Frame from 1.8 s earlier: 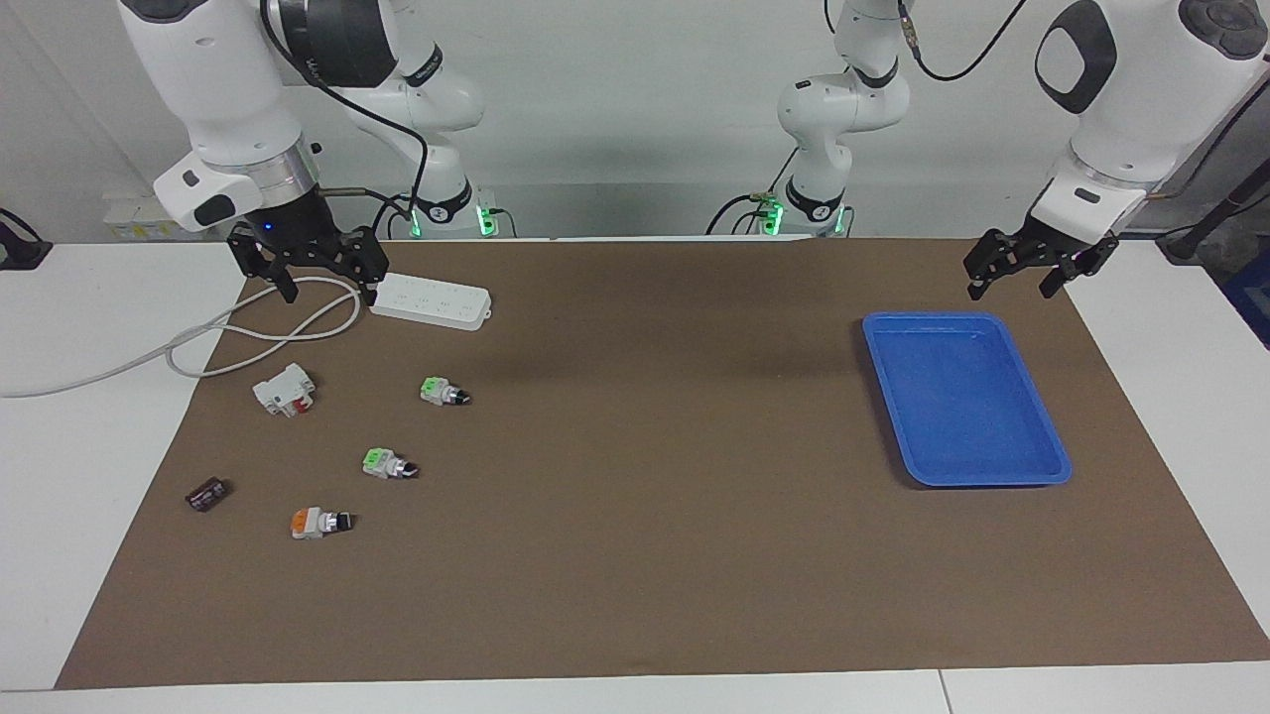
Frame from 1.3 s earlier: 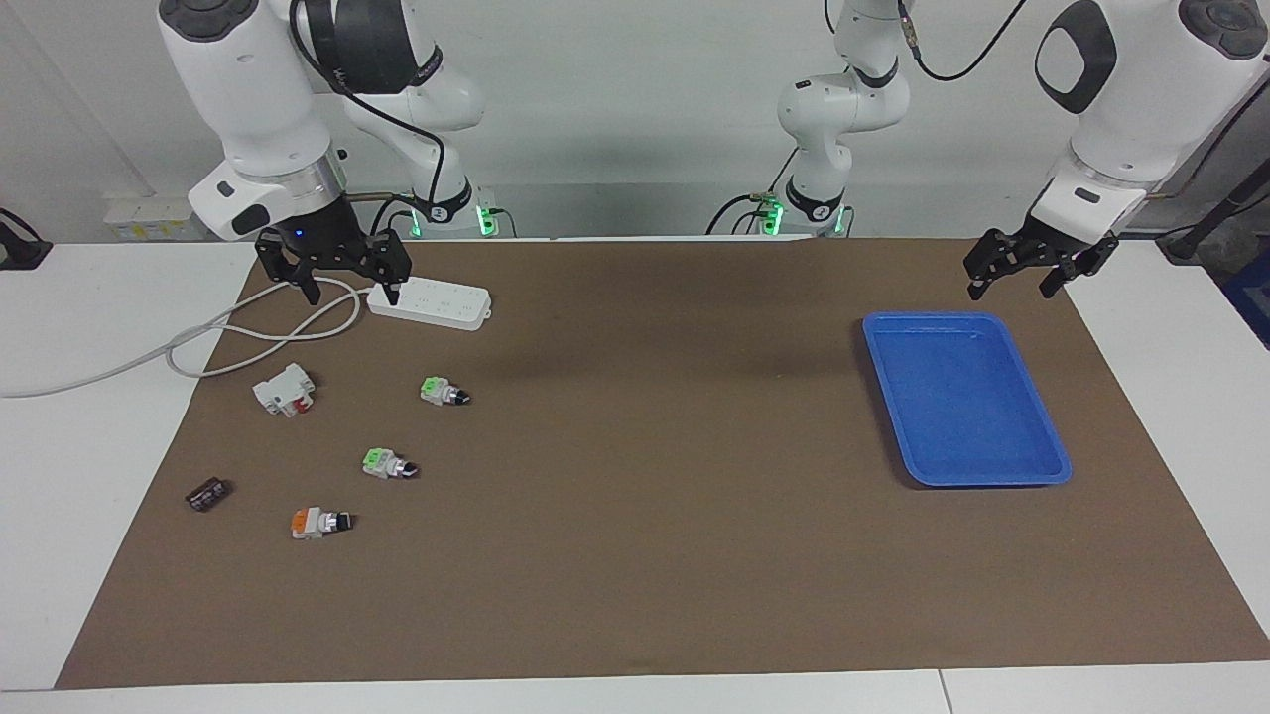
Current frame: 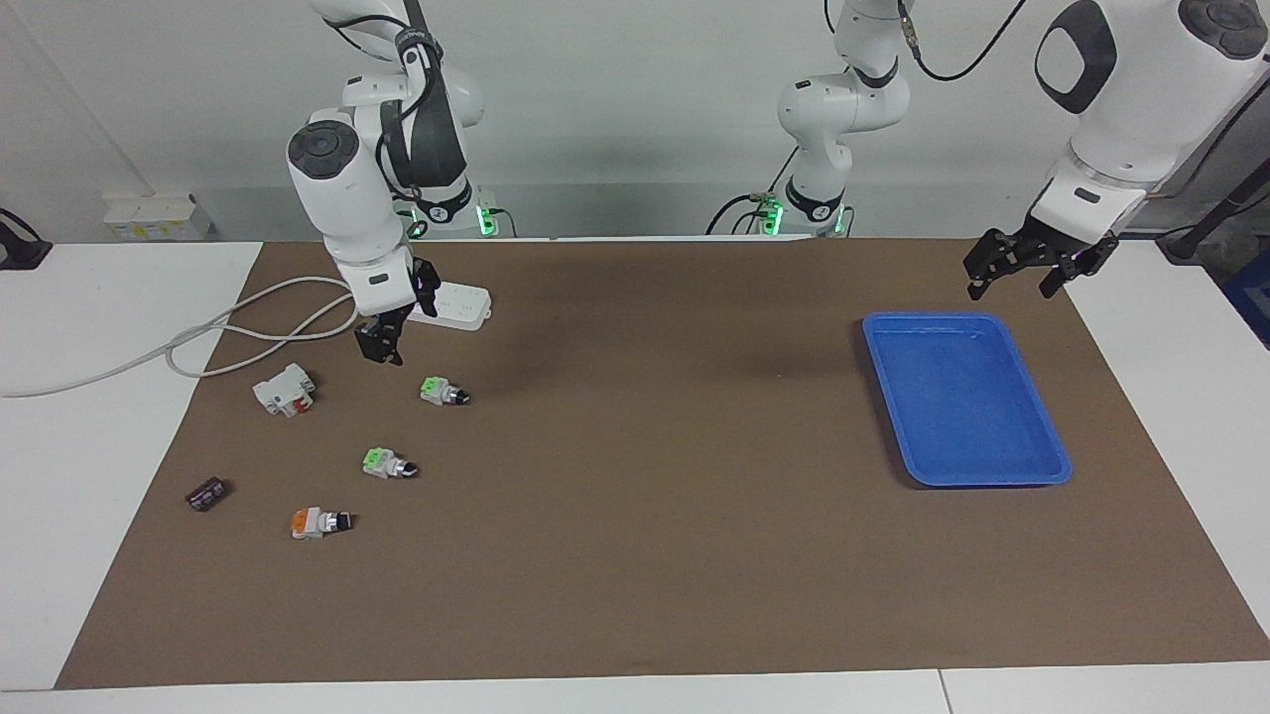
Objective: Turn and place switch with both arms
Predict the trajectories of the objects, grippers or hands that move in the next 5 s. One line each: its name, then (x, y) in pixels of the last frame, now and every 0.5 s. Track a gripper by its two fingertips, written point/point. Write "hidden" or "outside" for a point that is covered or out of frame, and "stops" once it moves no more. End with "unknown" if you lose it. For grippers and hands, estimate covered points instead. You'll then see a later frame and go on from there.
green and white rotary switch with black knob: (442, 393) (442, 393) (442, 393) (443, 393) (445, 392) (448, 390) (454, 388) (465, 393) (519, 390) (569, 381) (601, 369)
robot's left gripper: (976, 295)/(1043, 292) (976, 295)/(1043, 292) (976, 295)/(1043, 292) (976, 295)/(1043, 292) (976, 295)/(1043, 292) (972, 295)/(1039, 293) (979, 296)/(1046, 292) (982, 301)/(1049, 298) (959, 300)/(1015, 302) (896, 307)/(931, 310) (802, 344)/(822, 333)
robot's right gripper: (395, 358)/(429, 313) (413, 378)/(435, 334) (425, 400)/(442, 356) (431, 407)/(446, 364) (433, 406)/(446, 368) (436, 402)/(445, 375) (444, 399)/(450, 380) (458, 406)/(463, 388) (506, 408)/(512, 389) (561, 398)/(565, 379) (595, 386)/(601, 366)

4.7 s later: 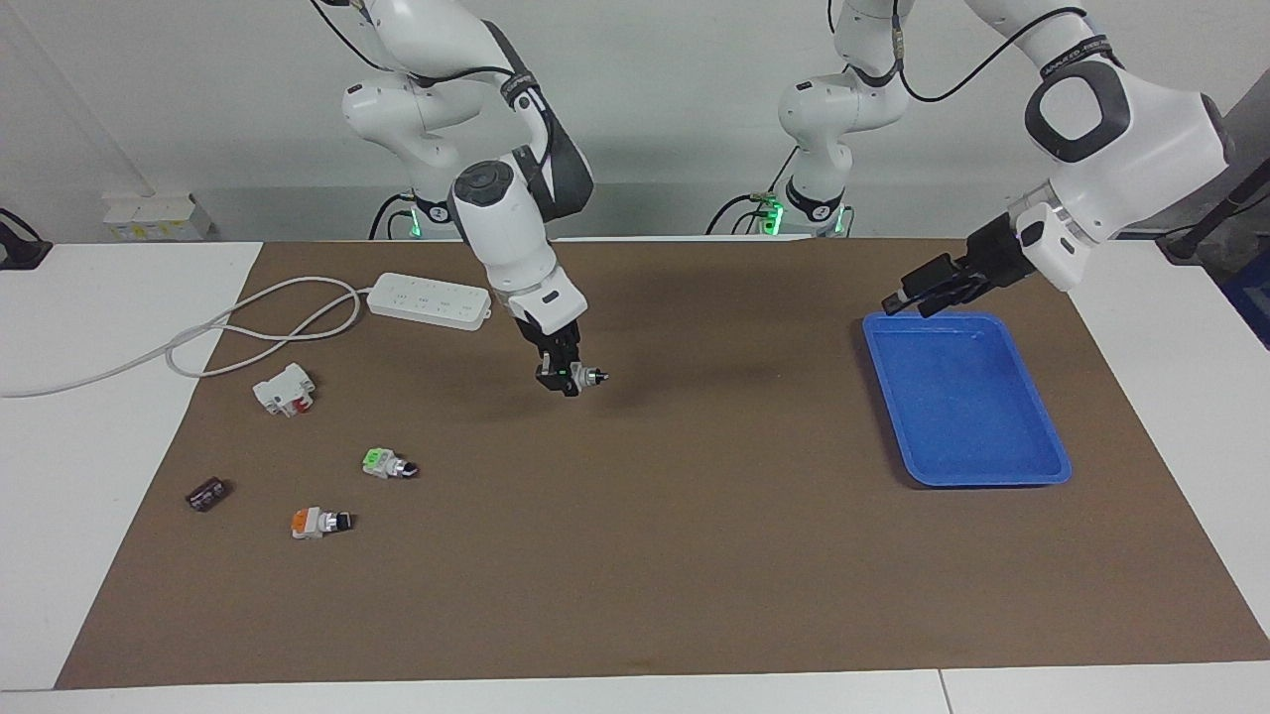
green and white rotary switch with black knob: (581, 377) (609, 366) (619, 361) (650, 339) (655, 327) (658, 308) (661, 298) stops
robot's left gripper: (874, 316)/(903, 317) (779, 351)/(794, 335) (754, 376)/(750, 346) (725, 368)/(716, 340) (702, 347)/(695, 318) (709, 330)/(704, 304) (747, 311)/(745, 291) (741, 294)/(750, 286) (728, 291)/(748, 298) (715, 286)/(760, 308) (723, 295)/(761, 320)
robot's right gripper: (577, 393)/(581, 373) (601, 383)/(606, 363) (615, 376)/(621, 356) (644, 360)/(649, 340) (649, 344)/(654, 324) (655, 322)/(658, 302) (656, 319)/(659, 299) stops

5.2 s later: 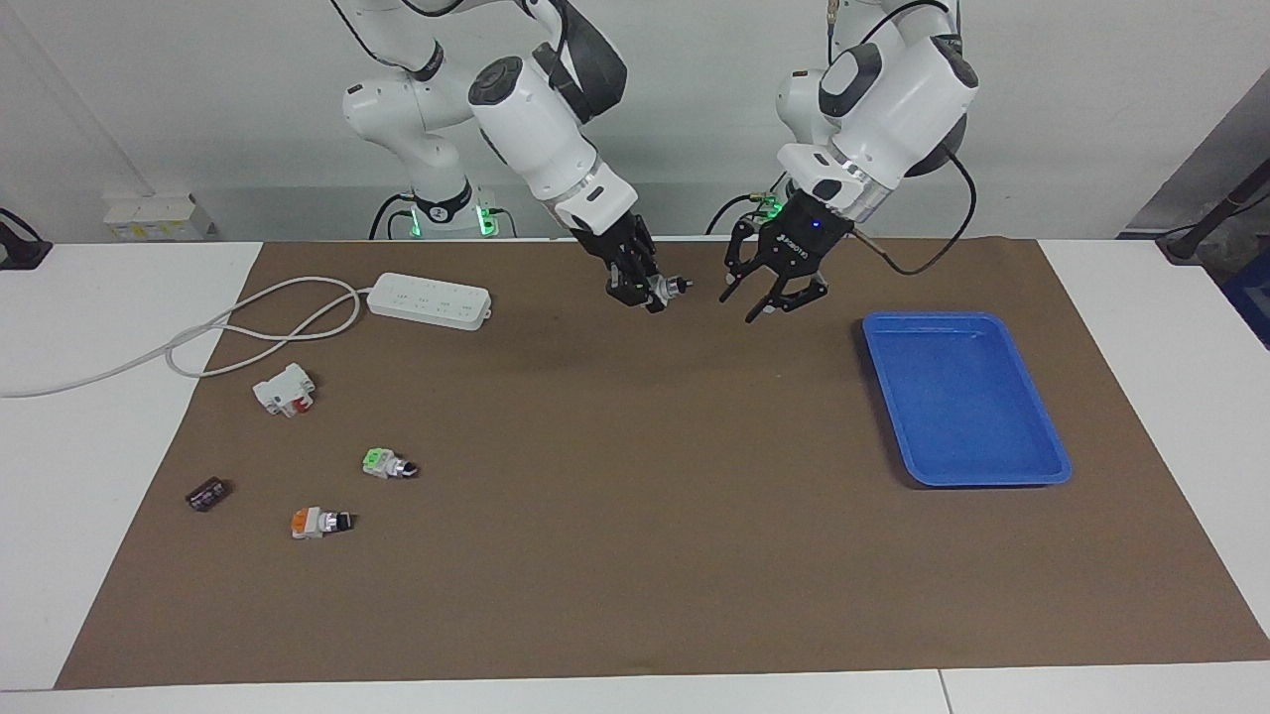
robot's left gripper: (722, 300)/(749, 320) (712, 285)/(728, 301) (696, 271)/(709, 286) (689, 273)/(702, 287) (684, 277)/(697, 292) (680, 278)/(695, 295) (675, 275)/(693, 296) (674, 280)/(684, 291) stops

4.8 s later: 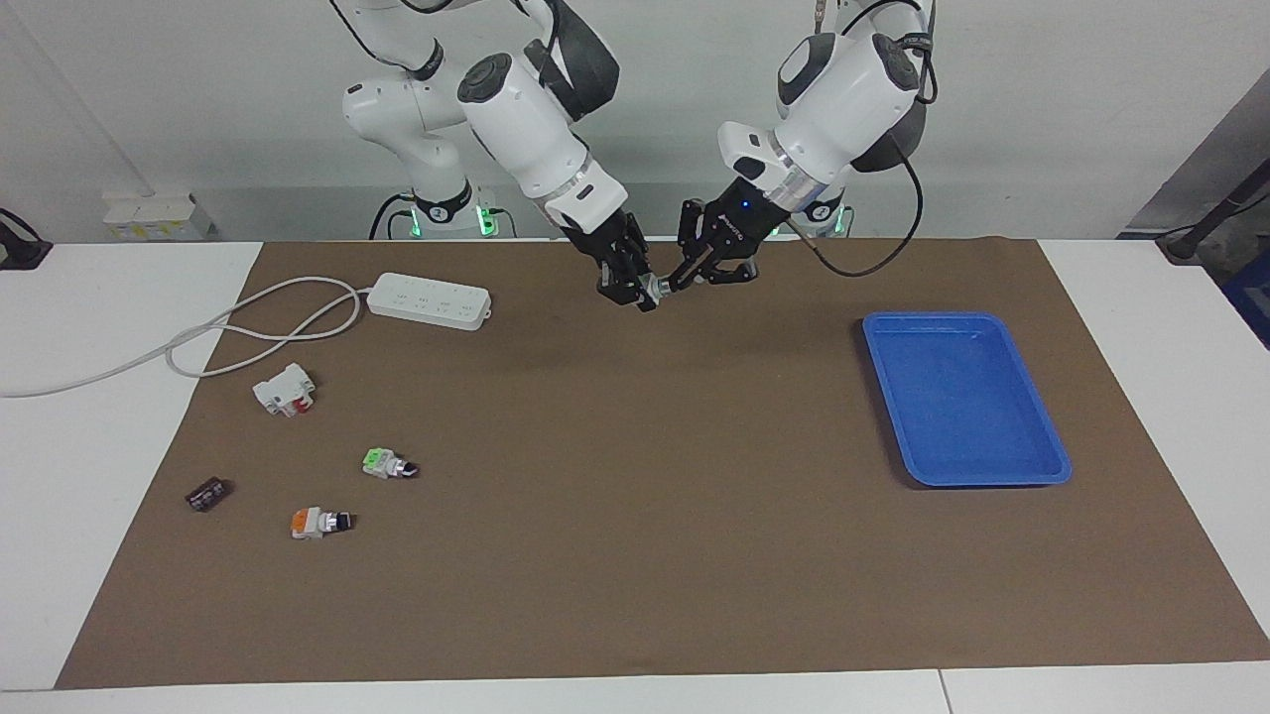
green and white rotary switch with black knob: (655, 288) (649, 276) (647, 266) (647, 266) (647, 266) (644, 266) stops
robot's left gripper: (675, 279)/(680, 286) (671, 268)/(676, 275) (670, 257)/(675, 263) (670, 256)/(675, 263) (670, 257)/(675, 263) (669, 258)/(674, 262) (662, 260)/(667, 263) stops
robot's right gripper: (651, 309)/(654, 289) (647, 299)/(651, 279) (645, 288)/(649, 268) stops

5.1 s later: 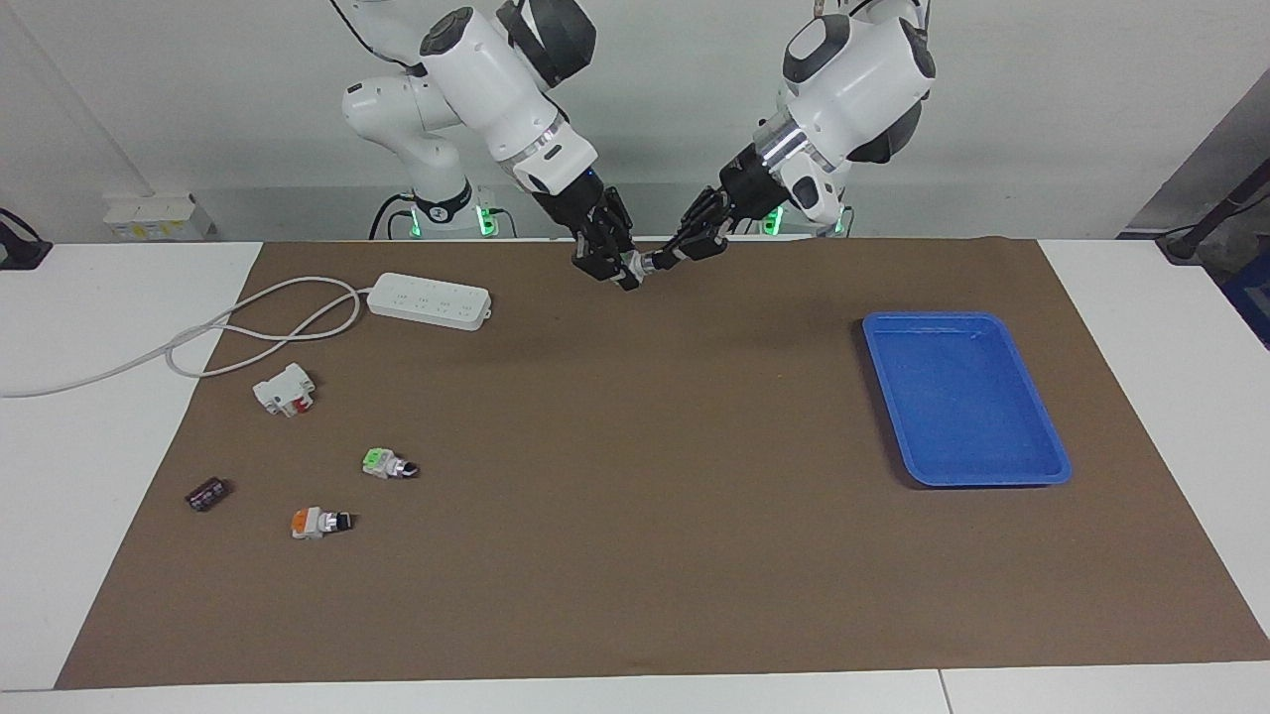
green and white rotary switch with black knob: (635, 268) (625, 276) (631, 282) (790, 338) (918, 368) (973, 389) (987, 398) stops
robot's left gripper: (661, 264)/(662, 259) (650, 271)/(651, 266) (677, 288)/(678, 283) (835, 337)/(836, 333) (966, 349)/(970, 347) (991, 378)/(997, 376) (991, 387)/(996, 385) (999, 384)/(1008, 381) (998, 384)/(1019, 379) (1023, 333)/(1046, 331) (987, 251)/(1016, 249)
robot's right gripper: (635, 287)/(640, 268) (652, 268)/(660, 230) (649, 268)/(658, 224) (636, 275)/(648, 230) (582, 299)/(603, 250) (542, 313)/(573, 263) (480, 329)/(527, 283) (389, 328)/(464, 302) (309, 306)/(383, 307) (293, 283)/(364, 289) (287, 281)/(360, 289)

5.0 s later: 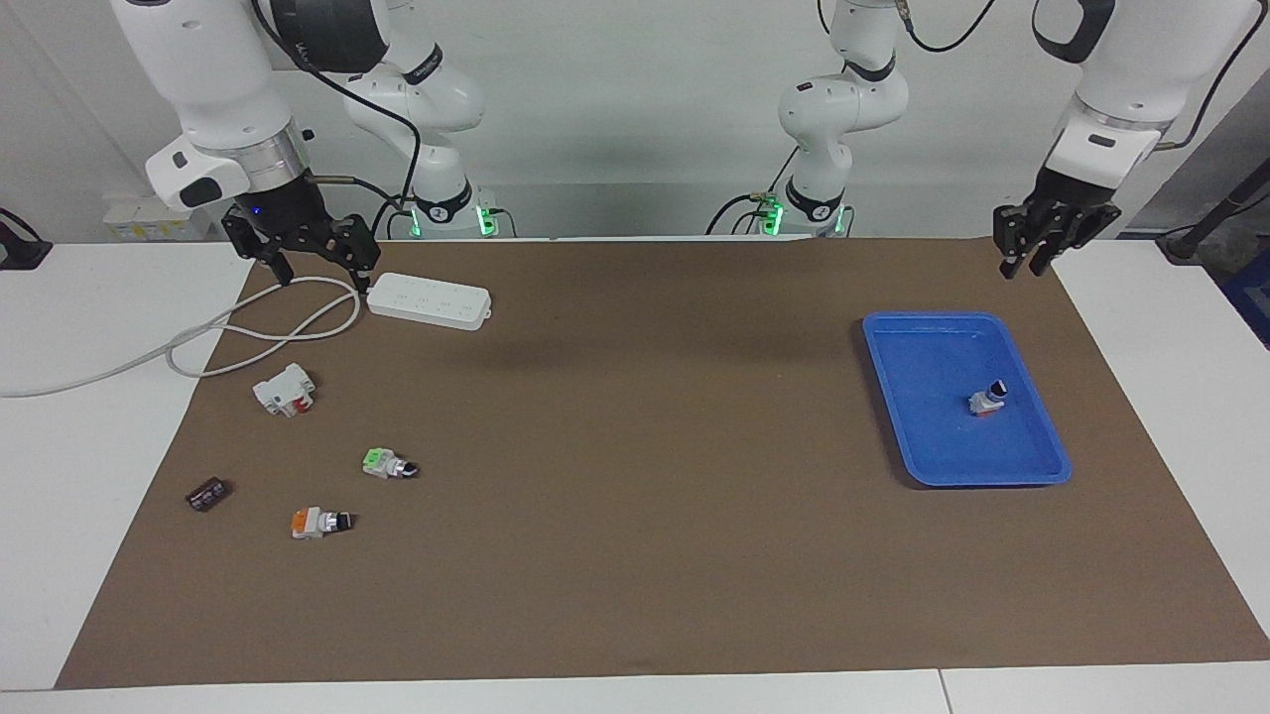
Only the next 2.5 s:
robot's left gripper: (985, 248)/(1014, 246) (980, 233)/(1009, 231) (985, 232)/(1014, 230) (1006, 250)/(1059, 248) (979, 257)/(1050, 260) (971, 257)/(1041, 260)

